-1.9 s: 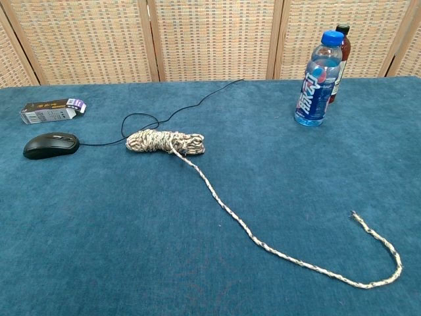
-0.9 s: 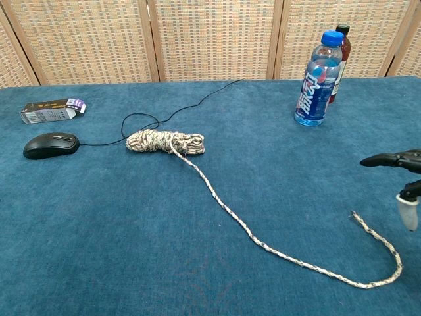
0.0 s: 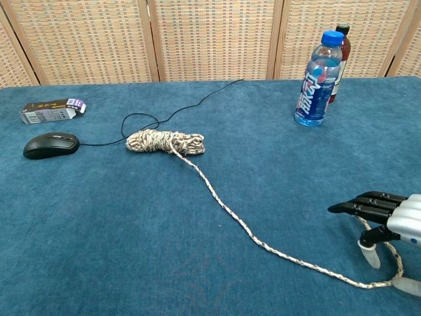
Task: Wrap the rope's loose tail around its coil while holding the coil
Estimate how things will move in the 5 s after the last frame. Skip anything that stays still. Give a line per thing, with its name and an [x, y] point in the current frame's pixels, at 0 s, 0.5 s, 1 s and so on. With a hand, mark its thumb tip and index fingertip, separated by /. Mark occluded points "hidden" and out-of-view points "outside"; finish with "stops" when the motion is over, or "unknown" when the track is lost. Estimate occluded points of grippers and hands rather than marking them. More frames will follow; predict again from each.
coiled beige speckled rope: [229, 192] [229, 192] [229, 192] [228, 189] [228, 176] [227, 165] [225, 160] [225, 159] [219, 159] [214, 144] [230, 124]
left robot hand: outside outside outside outside [0, 118]/[36, 59] [61, 130]/[97, 72] [119, 149]/[151, 103] [145, 160]/[170, 127] [150, 155]/[160, 136] [143, 147]/[150, 130] [157, 148]/[166, 131]
right robot hand: [393, 281]/[378, 267] [398, 288]/[381, 274] [390, 282]/[385, 276] [384, 262]/[381, 257] [392, 212]/[390, 207] [407, 177]/[405, 172] [415, 164]/[414, 159] [418, 159]/[417, 154] [418, 158]/[417, 152] [420, 110]/[420, 104] outside

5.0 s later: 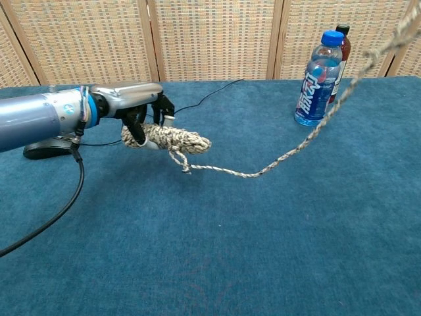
coiled beige speckled rope: [230, 124] [241, 130] [252, 129] [254, 143] [257, 144] [257, 128] [249, 77] [243, 63] [248, 66] [245, 69] [244, 72]
left robot hand: [157, 148]/[166, 131] [207, 151]/[216, 133] [232, 154]/[242, 135] [237, 165]/[250, 146] [240, 164]/[252, 143] [237, 148]/[246, 124] [230, 100]/[236, 72] [223, 69]/[228, 41] [231, 67]/[233, 41] [228, 69]/[229, 44] [228, 73]/[230, 49]
right robot hand: outside outside outside outside outside outside outside [295, 53]/[295, 48] [294, 73]/[294, 68] [295, 94]/[293, 88] [293, 82]/[291, 76]

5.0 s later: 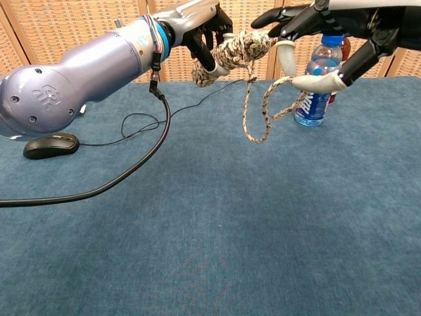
coiled beige speckled rope: [244, 72] [237, 66] [247, 75] [247, 82] [249, 90] [251, 98] [248, 98] [244, 88] [242, 67] [240, 57] [241, 53]
left robot hand: [228, 73]/[230, 49] [218, 72]/[220, 50] [230, 96]/[234, 74] [237, 102]/[241, 80] [242, 108]/[247, 86] [242, 115]/[247, 93] [237, 118]/[243, 96] [233, 109]/[238, 85] [231, 86]/[235, 59] [230, 73]/[230, 46] [233, 65]/[230, 39]
right robot hand: [293, 82]/[291, 76] [295, 45]/[294, 38] [284, 0]/[282, 0] outside outside outside outside outside [271, 25]/[272, 19] [281, 55]/[281, 48] [284, 78]/[280, 66]

